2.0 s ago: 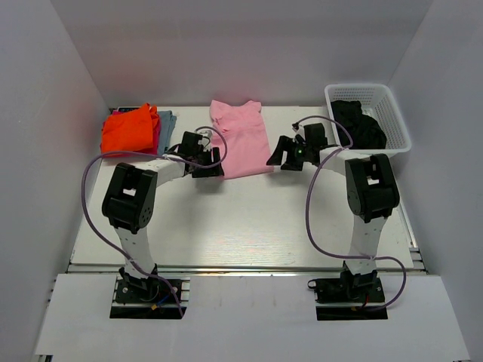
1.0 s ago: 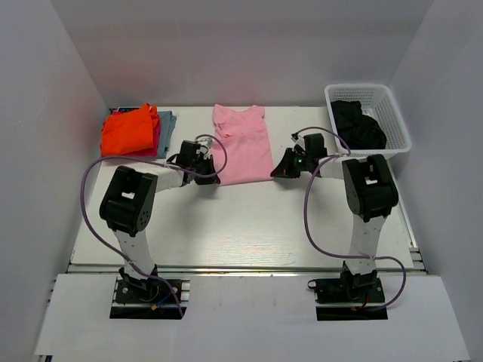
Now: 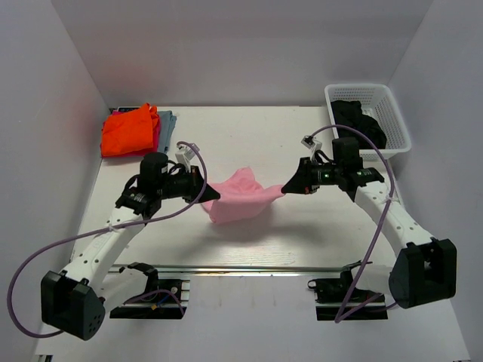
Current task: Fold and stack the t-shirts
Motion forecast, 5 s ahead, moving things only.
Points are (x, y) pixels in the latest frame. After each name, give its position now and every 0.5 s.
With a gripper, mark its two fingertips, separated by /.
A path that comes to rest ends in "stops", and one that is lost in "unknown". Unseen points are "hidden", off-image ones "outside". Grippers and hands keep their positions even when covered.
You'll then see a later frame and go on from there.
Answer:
pink t-shirt: (240, 198) (235, 186) (224, 171) (215, 162) (212, 158) (211, 153) (211, 153) (214, 162) (228, 186) (234, 194) (234, 193)
robot's left gripper: (220, 195)/(220, 195) (209, 182)/(209, 182) (198, 175)/(198, 175) (178, 163)/(178, 163) (174, 158)/(174, 158) (158, 146)/(175, 132) (203, 153)/(219, 148) (204, 165)/(220, 161) (213, 193)/(229, 193) (198, 165)/(215, 164) (206, 172)/(206, 172)
robot's right gripper: (282, 189)/(282, 189) (273, 164)/(273, 164) (255, 147)/(255, 147) (231, 126)/(231, 126) (223, 125)/(223, 125) (216, 121)/(227, 117) (220, 135)/(231, 129) (222, 160)/(230, 160) (243, 204)/(252, 203) (249, 177)/(263, 171) (254, 165)/(254, 165)

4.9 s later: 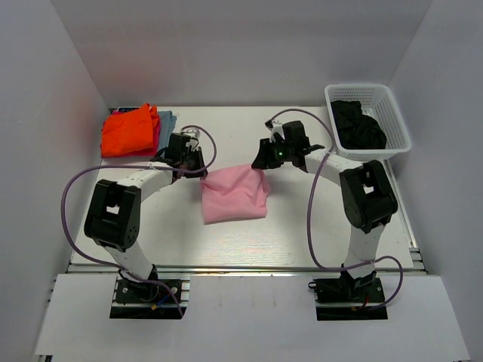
pink t-shirt: (234, 194) (235, 192) (233, 191) (234, 187) (235, 183) (235, 183) (235, 184) (231, 186) (232, 187) (232, 186) (225, 174)
robot's left gripper: (204, 172)/(207, 172) (205, 167)/(205, 167) (199, 163)/(199, 163) (199, 163)/(199, 163) (185, 161)/(206, 155) (190, 175)/(210, 171) (200, 185)/(214, 182) (208, 184)/(218, 182) (214, 186)/(215, 185) (215, 184)/(215, 184) (209, 167)/(210, 167)
robot's right gripper: (252, 166)/(257, 165) (257, 164)/(257, 164) (260, 166)/(260, 166) (255, 158)/(255, 158) (252, 150)/(261, 152) (252, 162)/(266, 161) (252, 176)/(263, 176) (249, 180)/(249, 180) (248, 182)/(251, 184) (248, 166)/(258, 165) (266, 162)/(281, 164)

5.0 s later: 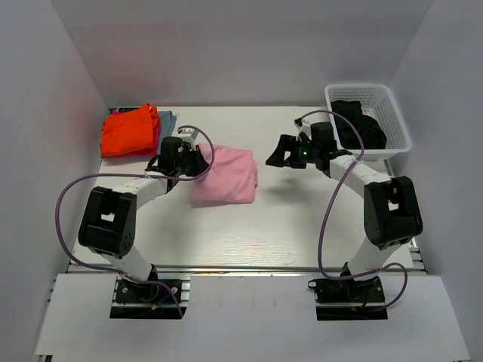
pink t-shirt: (225, 174) (226, 173) (229, 178) (230, 181) (228, 184) (230, 185) (226, 177) (214, 153) (175, 132) (150, 120) (140, 123)
robot's left gripper: (209, 167)/(210, 167) (212, 163)/(213, 163) (214, 174)/(215, 174) (214, 176)/(215, 176) (213, 179)/(214, 179) (210, 182)/(211, 182) (210, 178)/(211, 178) (204, 144)/(205, 144) (169, 119)/(170, 120) (134, 109)/(135, 109) (117, 117)/(118, 117)
robot's right gripper: (266, 162)/(281, 164) (258, 166)/(270, 167) (243, 169)/(257, 169) (246, 174)/(246, 174) (240, 174)/(240, 174) (249, 178)/(250, 179) (248, 165)/(260, 167) (269, 156)/(287, 159) (269, 156)/(286, 159) (266, 157)/(283, 160) (264, 155)/(280, 157)

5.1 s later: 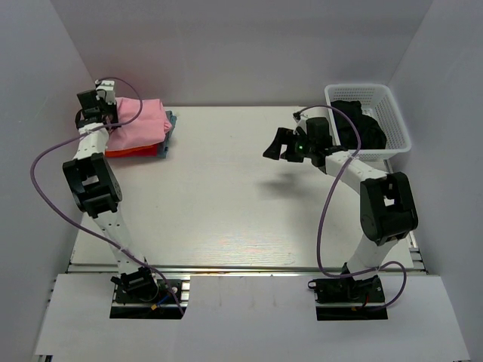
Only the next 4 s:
robot's left gripper: (116, 120)/(116, 120) (101, 122)/(120, 122) (95, 124)/(117, 120) (90, 111)/(114, 105) (110, 99)/(131, 96) (111, 115)/(131, 111) (110, 110)/(128, 106) (121, 96)/(143, 92) (205, 164)/(226, 168)
robot's right gripper: (264, 154)/(280, 156) (262, 154)/(277, 156) (261, 156)/(276, 157) (260, 157)/(276, 158) (262, 162)/(277, 162) (259, 155)/(274, 156) (259, 156)/(274, 157) (266, 167)/(281, 165) (278, 183)/(296, 182)

